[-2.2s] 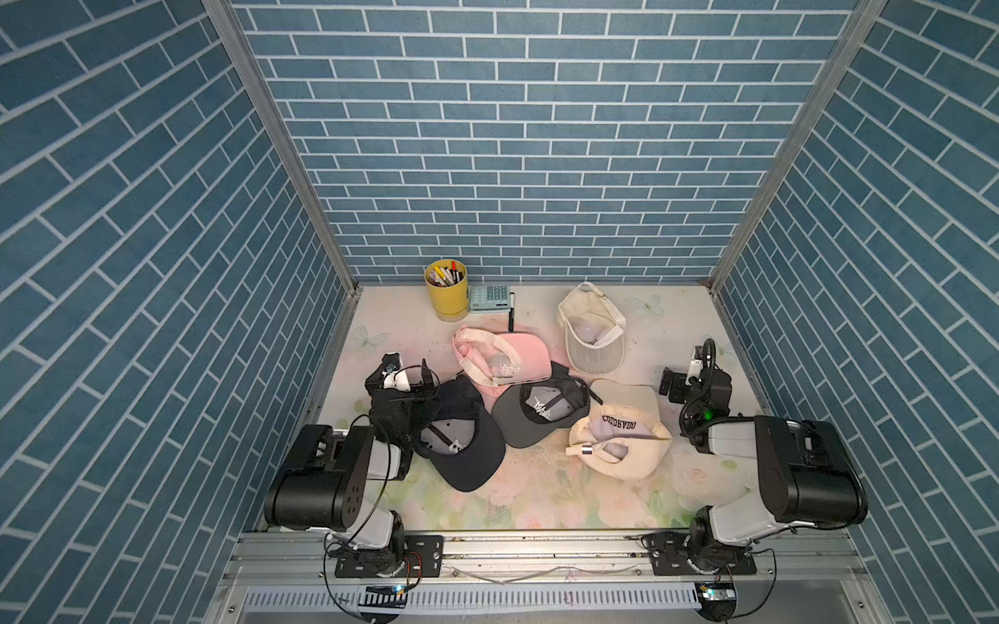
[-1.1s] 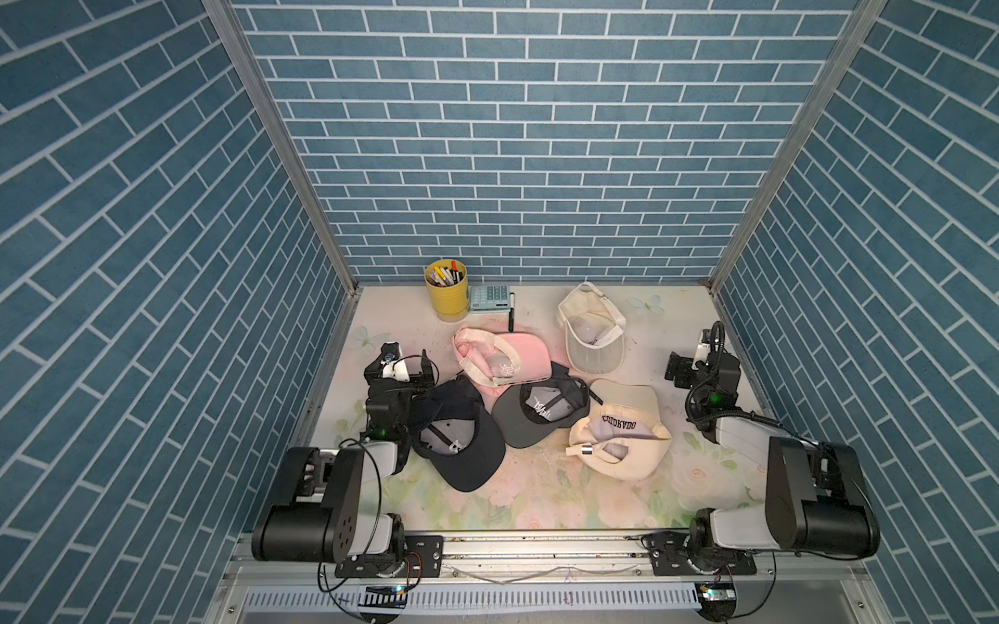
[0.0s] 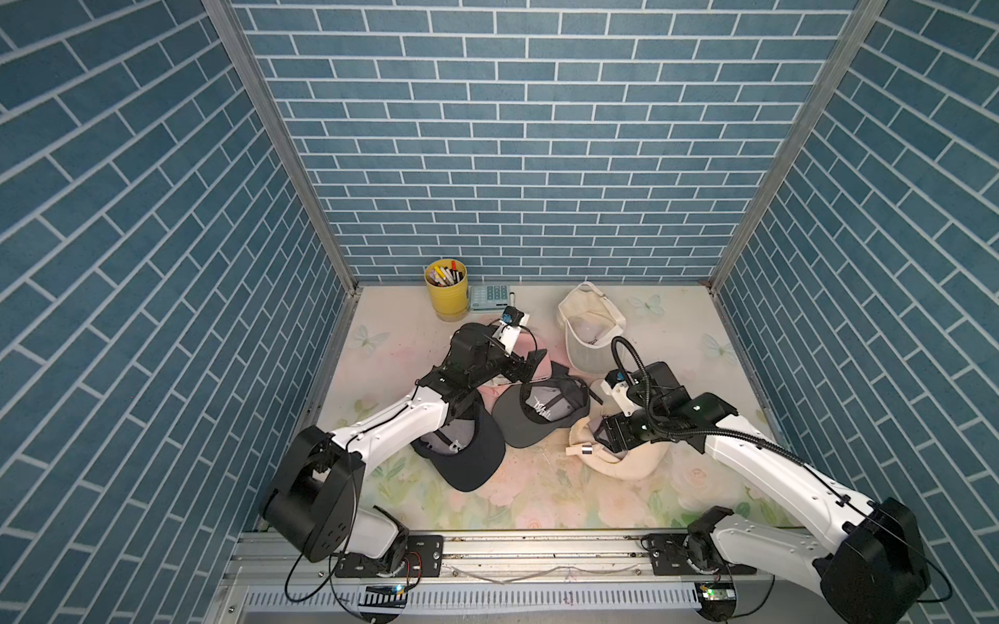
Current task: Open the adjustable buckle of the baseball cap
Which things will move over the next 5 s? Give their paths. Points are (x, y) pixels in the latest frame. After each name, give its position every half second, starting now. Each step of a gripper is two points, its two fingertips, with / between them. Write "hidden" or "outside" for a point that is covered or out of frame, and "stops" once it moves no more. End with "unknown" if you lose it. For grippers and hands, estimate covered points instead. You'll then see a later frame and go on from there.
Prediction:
beige Colorado cap: (621, 431) (621, 431) (620, 430) (619, 429) (614, 416) (612, 394) (624, 350) (634, 344) (638, 329) (636, 327) (630, 324)
robot's left gripper: (517, 332)/(546, 353) (511, 338)/(540, 359) (516, 340)/(544, 362) (521, 335)/(549, 357) (528, 292)/(560, 312) (531, 265)/(566, 279) (557, 304)/(593, 325) (577, 314)/(615, 339) (599, 325)/(638, 351) (606, 325)/(648, 348) (605, 320)/(626, 328)
robot's right gripper: (596, 437)/(618, 428) (596, 443)/(614, 435) (601, 449)/(615, 444) (603, 453)/(603, 453) (601, 401)/(601, 401) (634, 347)/(634, 347) (647, 318)/(647, 318) (662, 291)/(663, 292) (671, 293)/(671, 293) stops

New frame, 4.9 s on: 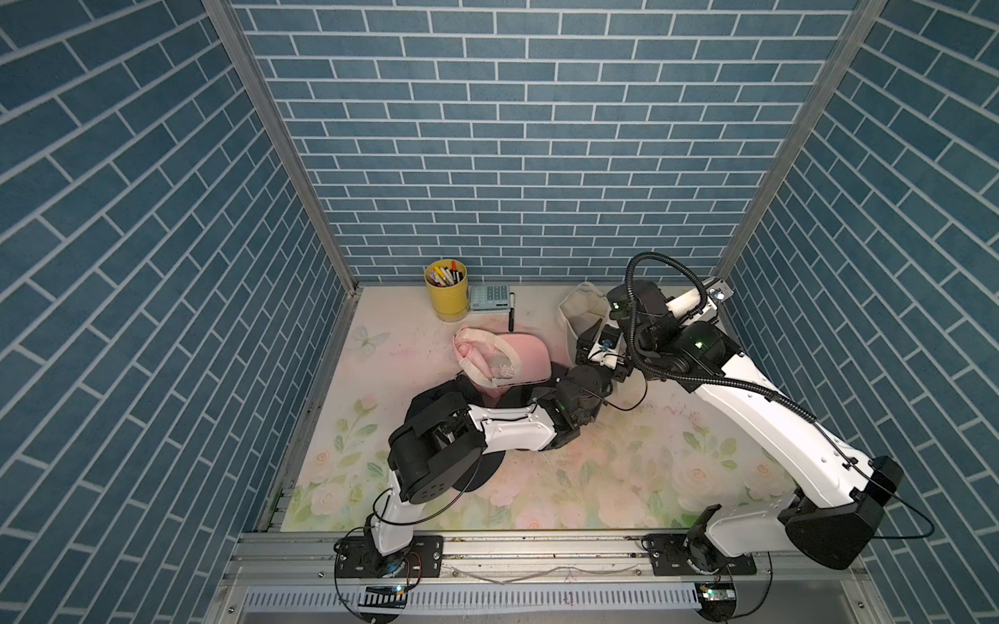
beige Colorado cap: (632, 324) (620, 324) (598, 331) (586, 326) (587, 329) (591, 329) (606, 322) (622, 342) (627, 346) (625, 343) (614, 345)
robot's left gripper: (603, 320)/(634, 333) (604, 313)/(605, 313) (588, 305)/(589, 306) (575, 288)/(576, 289) (581, 289)/(582, 289) (585, 288)/(585, 288) (565, 292)/(588, 302) (558, 291)/(597, 319) (570, 301)/(604, 334) (612, 296)/(642, 333) (605, 291)/(623, 316)
robot's right gripper: (671, 299)/(671, 299) (661, 299)/(666, 303) (633, 304)/(661, 300) (639, 348)/(658, 335) (629, 343)/(645, 328) (636, 325)/(637, 324) (643, 308)/(644, 308) (646, 308)/(646, 308) (652, 305)/(652, 305) (652, 308)/(652, 308) (646, 314)/(646, 314)

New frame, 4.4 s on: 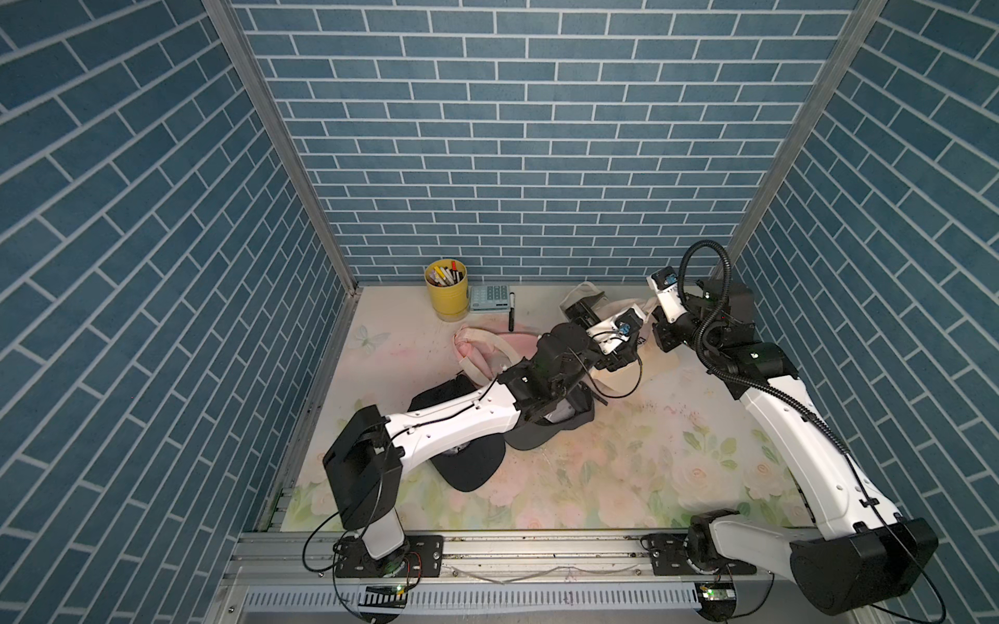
beige Colorado cap: (627, 343) (616, 345) (605, 346) (602, 347) (602, 348) (602, 347) (611, 340) (628, 331) (634, 328) (628, 326) (623, 331)
robot's left gripper: (604, 295)/(636, 332) (610, 296)/(631, 324) (628, 300)/(639, 324) (631, 315)/(638, 334) (635, 312)/(641, 330) (638, 320)/(638, 321) (622, 309)/(622, 310) (601, 282)/(619, 303) (615, 300)/(634, 320) (616, 307)/(634, 325) (624, 298)/(632, 305)
robot's right gripper: (651, 309)/(652, 308) (648, 312)/(649, 312) (634, 318)/(635, 318) (629, 320)/(629, 320) (627, 321)/(627, 321) (627, 320)/(627, 320) (637, 313)/(637, 313) (647, 300)/(647, 300) (649, 297)/(650, 297) (642, 296)/(643, 296) (637, 296)/(637, 296)

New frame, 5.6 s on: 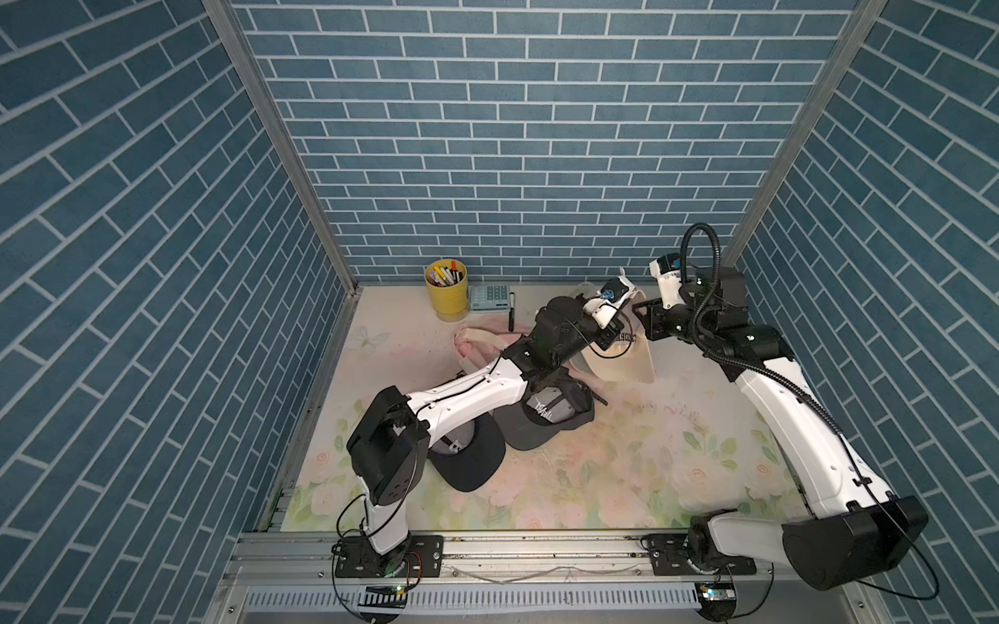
robot's left gripper: (626, 299)/(628, 300) (621, 299)/(622, 300) (624, 308)/(625, 309) (625, 310)/(626, 312) (628, 311)/(629, 313) (628, 308)/(629, 309) (629, 306)/(629, 306) (630, 308)/(630, 309) (630, 309)/(631, 310) (628, 309)/(628, 310) (613, 319)/(614, 320)

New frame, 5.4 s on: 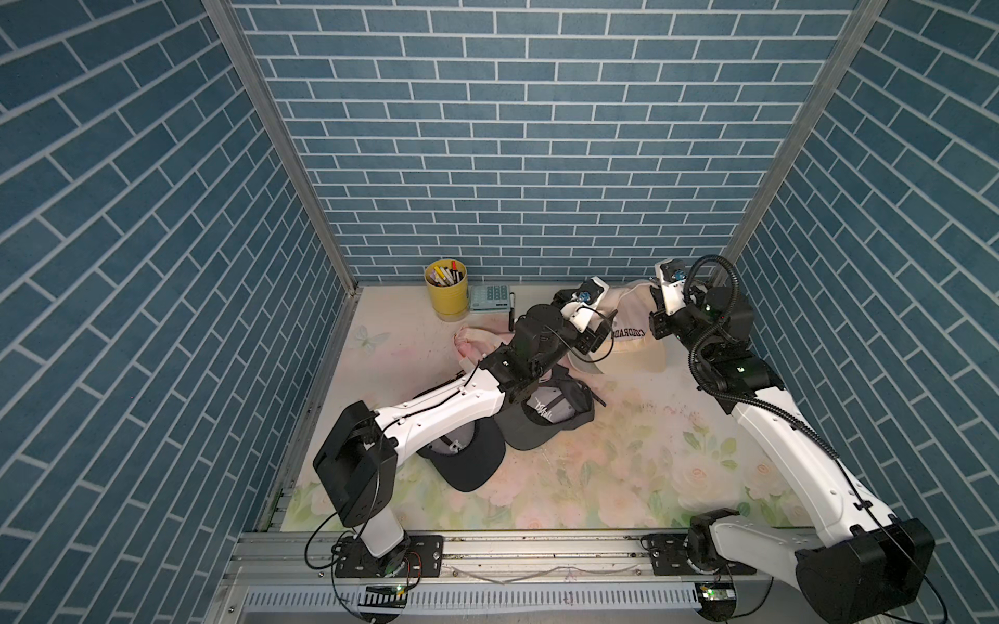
beige Colorado cap: (627, 318) (647, 308) (644, 307) (646, 309) hidden (656, 303) (666, 294) (676, 312) (682, 337) (683, 349) (683, 362)
robot's left gripper: (588, 290)/(615, 312) (605, 298)/(634, 323) (632, 326)/(658, 352) (643, 318)/(667, 339) (647, 330)/(648, 331) (633, 317)/(634, 318) (650, 303)/(651, 303) (658, 323)/(659, 323) (665, 347)/(665, 346) (676, 371)/(677, 370) (652, 394)/(671, 372)
robot's right gripper: (652, 288)/(652, 288) (682, 262)/(682, 262) (683, 262)/(684, 262) (680, 265)/(680, 265) (667, 267)/(677, 269) (684, 266)/(717, 269) (703, 290)/(738, 296) (713, 311)/(748, 318) (708, 317)/(743, 324) (704, 325)/(738, 332) (699, 325)/(733, 332)

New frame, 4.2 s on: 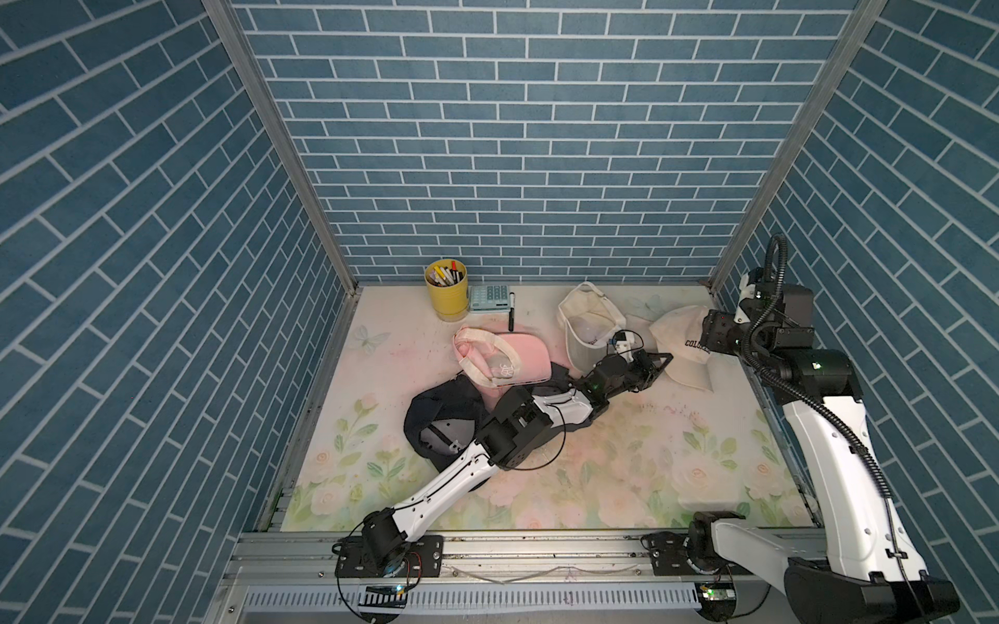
beige Colorado cap: (684, 342) (683, 355) (682, 369) stops
white cap: (592, 326) (592, 326) (592, 326) (592, 326) (593, 327) (595, 327) (596, 326) (598, 322) (606, 305) (612, 303) (616, 302)
robot's left gripper: (672, 357)/(672, 356) (671, 383)/(681, 367) (642, 391)/(667, 370) (606, 351)/(641, 340) (547, 312)/(573, 311) (552, 331)/(574, 333) (574, 322)/(576, 323) (574, 323)/(576, 323) (579, 296)/(580, 297) (582, 303)/(583, 303) (586, 301)/(587, 301)
robot's right gripper: (706, 321)/(741, 328) (703, 327)/(737, 333) (693, 329)/(726, 336) (666, 331)/(693, 336) (643, 326)/(667, 330) (639, 317)/(662, 321) (636, 315)/(657, 319) (636, 323)/(658, 323) (646, 302)/(666, 301) (642, 297)/(660, 295) (644, 295)/(656, 293)

